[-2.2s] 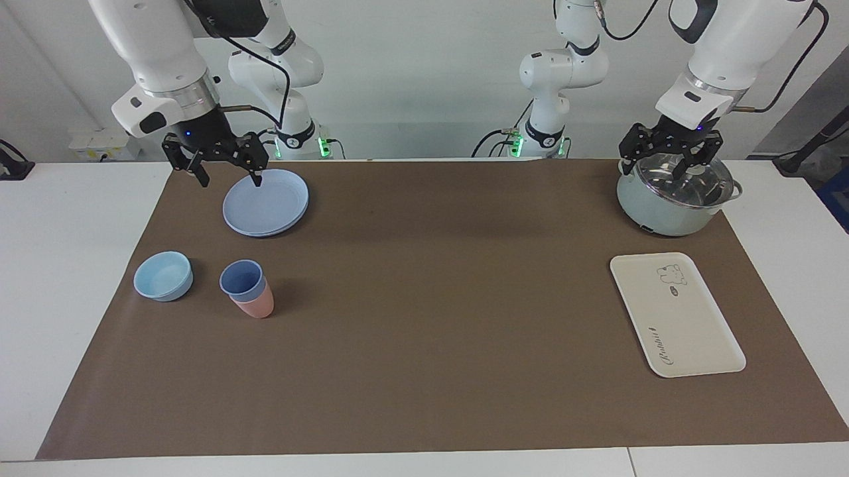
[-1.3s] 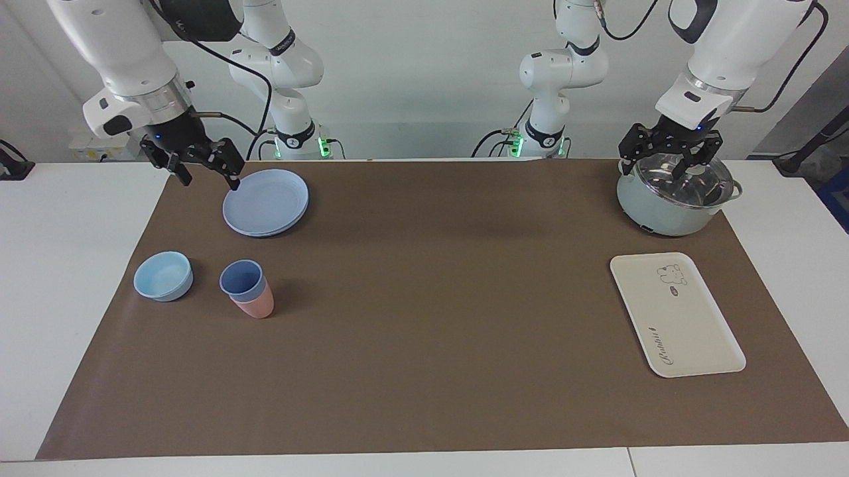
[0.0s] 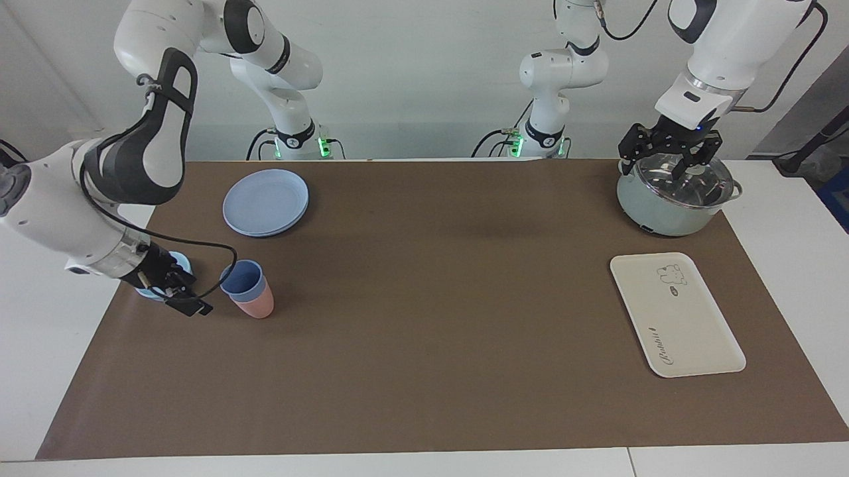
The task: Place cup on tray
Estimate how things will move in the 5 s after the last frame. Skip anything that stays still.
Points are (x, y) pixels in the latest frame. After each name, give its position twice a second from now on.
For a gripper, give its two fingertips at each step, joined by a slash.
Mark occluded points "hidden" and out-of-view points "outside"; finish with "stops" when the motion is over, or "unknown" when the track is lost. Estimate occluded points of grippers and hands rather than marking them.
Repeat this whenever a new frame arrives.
blue cup: (247, 285) (247, 285) (247, 285) (250, 283) (257, 280) (291, 261) (327, 241) (367, 222) (403, 213) (419, 213) (417, 213)
pink cup: (251, 294) (251, 294) (251, 294) (254, 294) (258, 290) (291, 273) (326, 255) (365, 237) (399, 227) (413, 226) (412, 227)
robot's left gripper: (627, 172)/(674, 175) (628, 172)/(675, 175) (628, 172)/(675, 175) (628, 172)/(675, 175) (628, 172)/(675, 175) (628, 172)/(675, 175) (628, 172)/(675, 175) (621, 177)/(665, 178) (510, 193)/(548, 190) (450, 193)/(478, 193) (427, 211)/(454, 211)
robot's right gripper: (193, 284)/(208, 311) (212, 305)/(221, 335) (236, 297)/(243, 330) (249, 290)/(254, 322) (260, 283)/(265, 315) (278, 280)/(281, 305) (314, 259)/(320, 283) (372, 229)/(380, 254) (403, 223)/(409, 251) (411, 223)/(416, 250) (411, 223)/(416, 251)

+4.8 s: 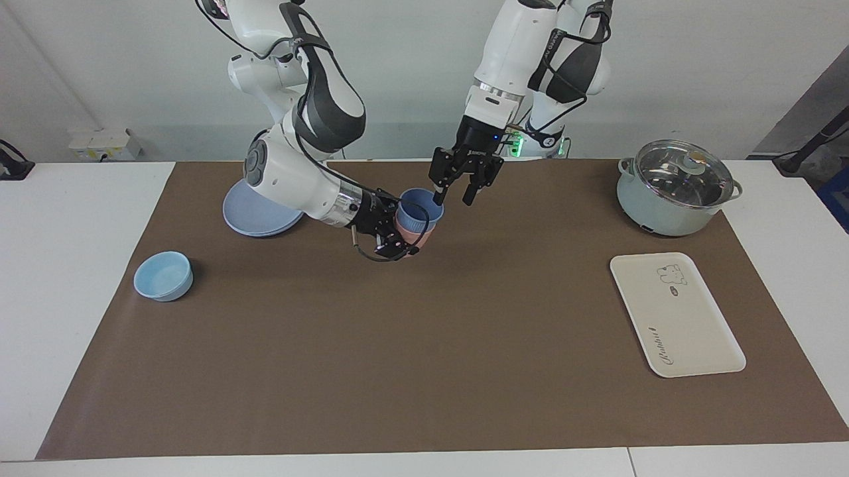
blue cup: (418, 213) (417, 213) (427, 207) (494, 200) (608, 220) (673, 254) (687, 286) (682, 296) stops
pink cup: (413, 227) (412, 227) (406, 230) (382, 240) (322, 262) (274, 290) (245, 309) (237, 314) (231, 312) stops
robot's left gripper: (437, 203)/(464, 203) (424, 218)/(444, 218) (435, 212)/(438, 212) (515, 191)/(517, 190) (645, 211)/(647, 211) (710, 241)/(712, 241) (709, 289)/(711, 288) (700, 295)/(706, 294) (691, 279)/(726, 278) (646, 230)/(689, 233) (590, 196)/(633, 201)
robot's right gripper: (411, 223)/(416, 251) (411, 223)/(416, 251) (409, 225)/(413, 253) (388, 235)/(389, 264) (326, 255)/(322, 285) (281, 283)/(272, 312) (259, 305)/(245, 333) (254, 309)/(239, 336) (239, 297)/(226, 330) (204, 295)/(199, 325) (195, 302)/(206, 322)

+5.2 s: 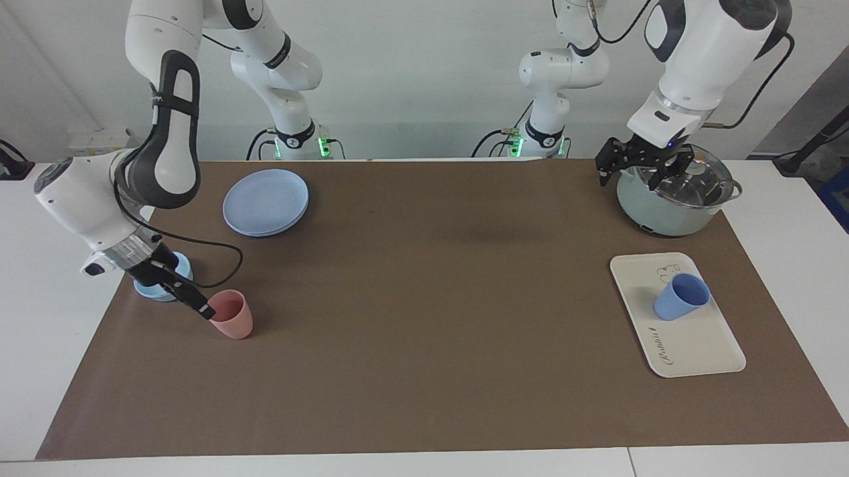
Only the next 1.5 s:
robot's left gripper: (603, 184)/(648, 188) (618, 175)/(665, 178) (626, 175)/(672, 177) (626, 175)/(672, 177)
robot's right gripper: (192, 303)/(211, 316) (197, 277)/(235, 283) (205, 206)/(249, 208) (194, 180)/(241, 182)

